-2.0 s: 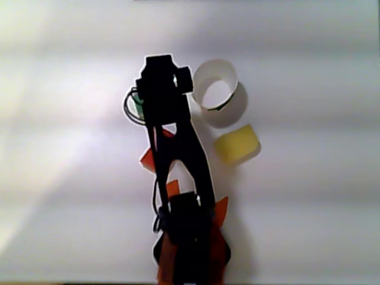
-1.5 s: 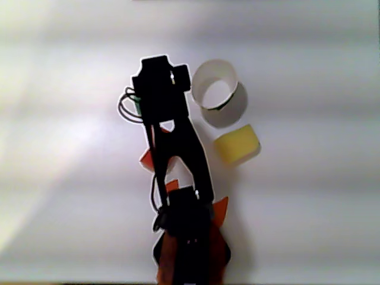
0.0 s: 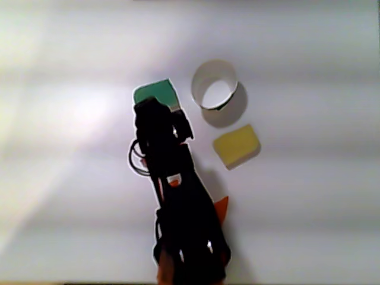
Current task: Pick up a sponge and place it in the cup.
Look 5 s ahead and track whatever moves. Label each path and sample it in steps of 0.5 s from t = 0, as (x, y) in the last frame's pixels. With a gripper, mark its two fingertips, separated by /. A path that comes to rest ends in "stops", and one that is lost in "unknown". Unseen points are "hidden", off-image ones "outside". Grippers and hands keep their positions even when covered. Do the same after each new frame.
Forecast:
red sponge: (163, 152) (163, 152) (163, 152) (164, 151) (164, 151) (161, 151) (151, 149) (148, 127) (156, 71) (198, 67) (209, 75)
black robot gripper: (151, 120)/(159, 118) (147, 129)/(160, 123) (147, 141)/(167, 126) (145, 148)/(170, 130) (145, 156)/(170, 137) (147, 160)/(168, 139) (148, 160)/(161, 143) (148, 137)/(158, 121) (156, 80)/(166, 65) (195, 76)/(207, 62) (205, 83)/(218, 70)

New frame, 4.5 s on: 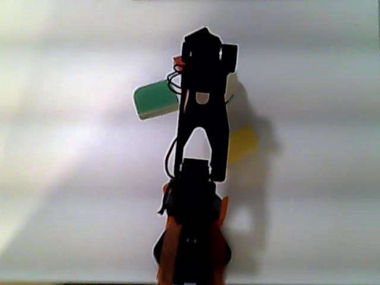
red sponge: (198, 67) (209, 75) (209, 85) hidden (210, 88) stops
black robot gripper: (195, 76)/(207, 62) (205, 83)/(218, 70) (202, 83)/(218, 70) (192, 90)/(204, 83) (188, 89)/(195, 88) (194, 105)/(199, 104) (192, 124)/(197, 124) (189, 143)/(195, 143) (188, 154)/(194, 154) stops

